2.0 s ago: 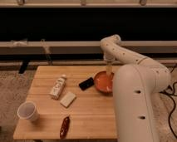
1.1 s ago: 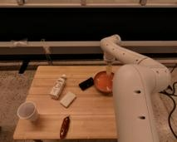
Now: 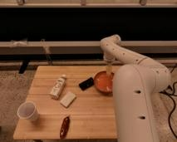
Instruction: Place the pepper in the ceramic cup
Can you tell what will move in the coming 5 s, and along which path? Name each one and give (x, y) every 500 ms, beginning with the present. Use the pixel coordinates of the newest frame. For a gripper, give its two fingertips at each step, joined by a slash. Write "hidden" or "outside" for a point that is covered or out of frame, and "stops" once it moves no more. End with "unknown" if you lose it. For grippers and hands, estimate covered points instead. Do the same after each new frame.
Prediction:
robot's right gripper: (107, 76)/(106, 63) (107, 76)/(106, 63) (108, 76)/(106, 63) (107, 84)/(101, 70) (102, 98)/(91, 84) (95, 114)/(79, 103) (91, 122)/(71, 115) (90, 122)/(71, 115) (83, 122)/(63, 119) (77, 124)/(56, 124) (75, 125)/(54, 125)

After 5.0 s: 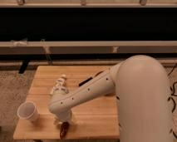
dark red pepper: (65, 127) (65, 127) (66, 128) (62, 128) (51, 127) (36, 125) (28, 121) (26, 115) (24, 111) (22, 110) (22, 105)
robot's right gripper: (75, 125)/(54, 125) (75, 124)/(55, 125) (70, 125)/(60, 126) (64, 126)/(63, 126) (52, 125)/(51, 125) (32, 123)/(30, 124) (25, 119)/(24, 120) (22, 114)/(20, 115) (18, 111)/(17, 112) (17, 109)/(15, 109) (16, 103)/(14, 104)

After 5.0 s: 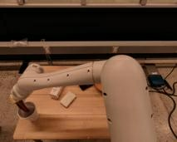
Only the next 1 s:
dark red pepper: (22, 105) (24, 104) (27, 105)
robot's right gripper: (16, 103)/(14, 104) (23, 98)/(10, 107) (30, 96)/(10, 110)

